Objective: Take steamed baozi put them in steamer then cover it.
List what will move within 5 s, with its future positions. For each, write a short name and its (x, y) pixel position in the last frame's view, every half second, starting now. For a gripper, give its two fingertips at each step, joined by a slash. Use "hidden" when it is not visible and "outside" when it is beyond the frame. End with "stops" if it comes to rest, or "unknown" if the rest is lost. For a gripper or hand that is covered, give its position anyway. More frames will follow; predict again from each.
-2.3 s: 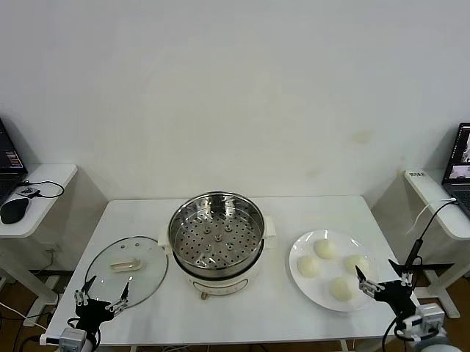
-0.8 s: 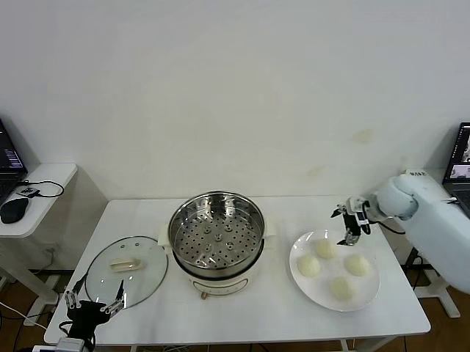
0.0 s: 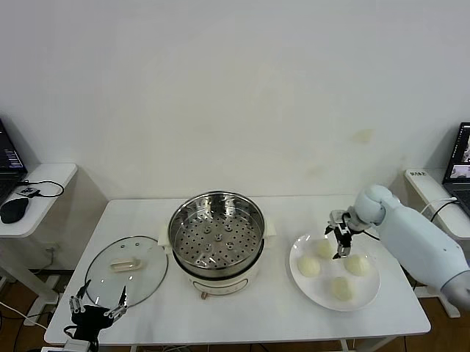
white baozi: (326, 249) (326, 249) (326, 246) (317, 221) (274, 196) (240, 186) (229, 197) (219, 208) (219, 212) stops
robot's right gripper: (326, 237)/(332, 260) (324, 238)/(329, 261) (326, 240)/(328, 253) (312, 207)/(314, 220) (258, 179)/(263, 192) (218, 185)/(231, 195) (212, 198)/(227, 203) (211, 208)/(226, 212) (210, 211)/(228, 215) (204, 204)/(229, 214) (226, 175)/(245, 198)

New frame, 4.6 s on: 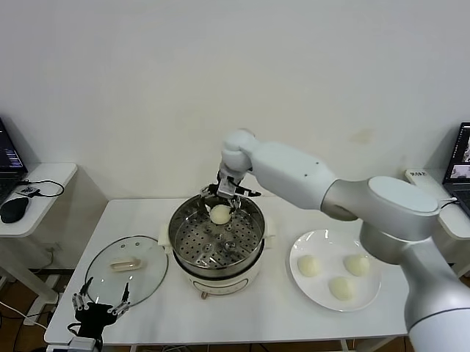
white baozi: (308, 265) (308, 265) (308, 265) (308, 265) (308, 265) (308, 265) (308, 265) (308, 265) (314, 256) (304, 210) (253, 209)
robot's left gripper: (93, 278)/(128, 283) (94, 279)/(129, 285) (98, 279)/(132, 285) (98, 284)/(131, 291) (97, 288)/(131, 295) (99, 287)/(132, 294) (99, 288)/(132, 295) (100, 289)/(133, 296) (103, 285)/(136, 292) (102, 283)/(135, 290) (98, 281)/(132, 287)
robot's right gripper: (205, 199)/(230, 211) (241, 173)/(257, 198) (310, 199)/(318, 227) (320, 236)/(326, 263) (313, 249)/(318, 275) (310, 254)/(314, 278) (308, 255)/(313, 279) (309, 258)/(312, 277) (316, 241)/(319, 260) (296, 194)/(299, 214) (241, 191)/(245, 211)

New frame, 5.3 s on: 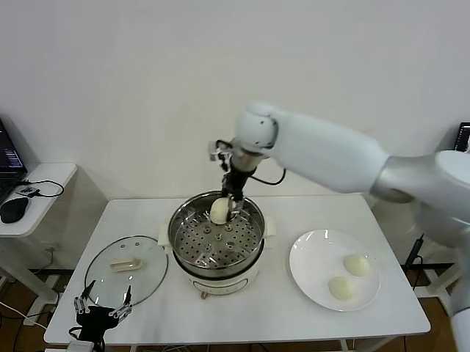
white baozi: (222, 209) (205, 226) (195, 237) stops
white baozi: (342, 287) (342, 287) (342, 287) (342, 287) (342, 287) (342, 287) (342, 287) (342, 287) (342, 287) (343, 287) (342, 268)
robot's left gripper: (95, 281)/(130, 286) (97, 283)/(132, 287) (98, 284)/(132, 288) (99, 284)/(133, 288) (101, 285)/(135, 290) (102, 288)/(135, 294) (100, 292)/(134, 297) (100, 295)/(133, 300) (100, 296)/(133, 301) (101, 296)/(134, 301) (102, 291)/(134, 296)
robot's right gripper: (219, 207)/(223, 227) (200, 226)/(203, 245) (195, 225)/(198, 249) (212, 204)/(215, 229) (277, 198)/(283, 224) (328, 238)/(337, 266) (342, 265)/(352, 293) (343, 273)/(351, 301) (339, 276)/(347, 302) (342, 278)/(348, 299) (337, 255)/(342, 274)

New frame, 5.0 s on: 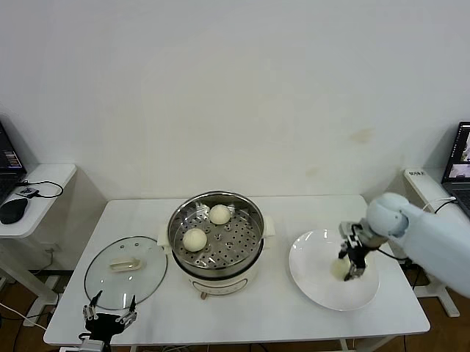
white baozi: (342, 268) (303, 222) (251, 206) (231, 223) (220, 246) (215, 253) (211, 257) stops
robot's left gripper: (102, 291)/(134, 296) (97, 286)/(131, 289) (93, 284)/(127, 287) (88, 282)/(122, 285) (87, 283)/(122, 285) (88, 283)/(123, 285) (90, 283)/(124, 285) (94, 282)/(128, 284) (104, 280)/(138, 283) (110, 286)/(143, 290) (109, 295)/(141, 299)
robot's right gripper: (337, 255)/(342, 274) (295, 210)/(300, 224) (241, 200)/(251, 212) (216, 225)/(231, 234) (213, 245)/(229, 248) (208, 254)/(224, 256) (201, 258)/(224, 260) (193, 229)/(223, 239) (255, 186)/(270, 213) (329, 212)/(337, 238) (351, 241)/(356, 266)

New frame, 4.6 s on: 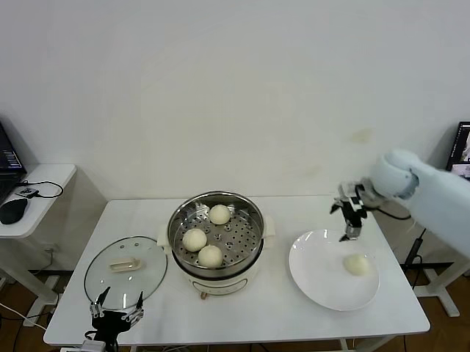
white baozi: (357, 265) (357, 265) (357, 265) (357, 265) (356, 264) (359, 261) (350, 243) (300, 194) (251, 200) (242, 217) (236, 232)
robot's left gripper: (109, 288)/(142, 292) (108, 296)/(140, 301) (107, 299)/(139, 303) (108, 299)/(140, 304) (108, 299)/(140, 303) (109, 297)/(140, 302) (108, 294)/(139, 298) (101, 287)/(134, 291) (95, 282)/(129, 286) stops
robot's right gripper: (337, 219)/(343, 246) (351, 244)/(356, 269) (349, 250)/(354, 275) (353, 252)/(358, 277) (355, 254)/(359, 278) (359, 254)/(361, 272) (346, 232)/(348, 250) (295, 186)/(297, 204) (251, 196)/(254, 214) (236, 218)/(239, 235) (236, 222)/(239, 243)

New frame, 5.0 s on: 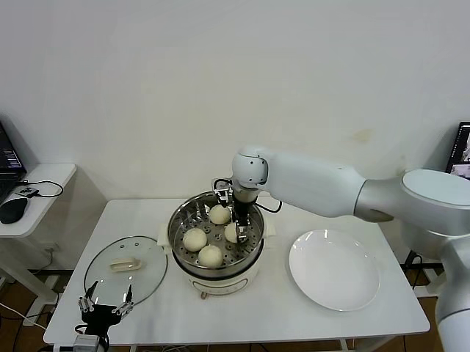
robot's left gripper: (97, 282)/(131, 285) (97, 280)/(131, 284) (98, 273)/(132, 276) (96, 265)/(130, 269) (96, 251)/(123, 263) (113, 247)/(122, 266) (113, 247)/(118, 267) (110, 242)/(117, 261) (110, 239)/(119, 256) (111, 248)/(116, 255) (110, 250)/(111, 251)
robot's right gripper: (236, 222)/(239, 243) (233, 199)/(235, 225) (257, 141)/(241, 165) (332, 167)/(306, 175) (371, 227)/(344, 227) (382, 248)/(354, 246) (391, 255)/(362, 252) (396, 262)/(367, 258) (396, 266)/(367, 262) (395, 267)/(366, 263) (392, 268)/(363, 264)

